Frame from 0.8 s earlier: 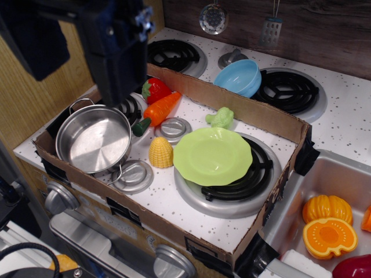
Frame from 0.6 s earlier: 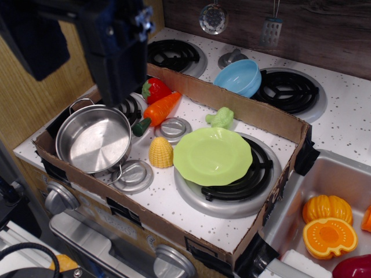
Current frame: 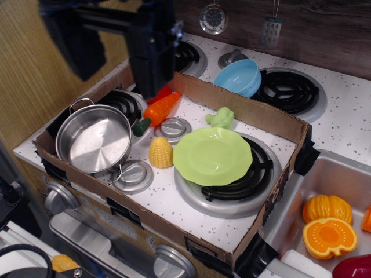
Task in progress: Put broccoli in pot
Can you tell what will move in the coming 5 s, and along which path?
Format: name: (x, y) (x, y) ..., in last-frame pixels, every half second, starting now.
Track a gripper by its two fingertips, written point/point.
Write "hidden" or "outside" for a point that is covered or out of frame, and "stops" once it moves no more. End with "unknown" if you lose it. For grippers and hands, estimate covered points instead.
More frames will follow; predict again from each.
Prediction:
light green toy broccoli: (221, 119) (221, 119) (221, 119) (221, 119) (221, 119) (221, 119) (221, 119) (221, 119) (221, 119) (215, 110) (184, 100)
black robot gripper: (91, 74)/(155, 94) (133, 87)/(186, 103) (151, 98)/(190, 110) (163, 98)/(198, 109) (174, 101)/(208, 112) (185, 106)/(219, 117) (197, 112)/(229, 122) (205, 117)/(236, 126) (209, 119)/(237, 127) (203, 107)/(229, 117) (172, 98)/(199, 109)

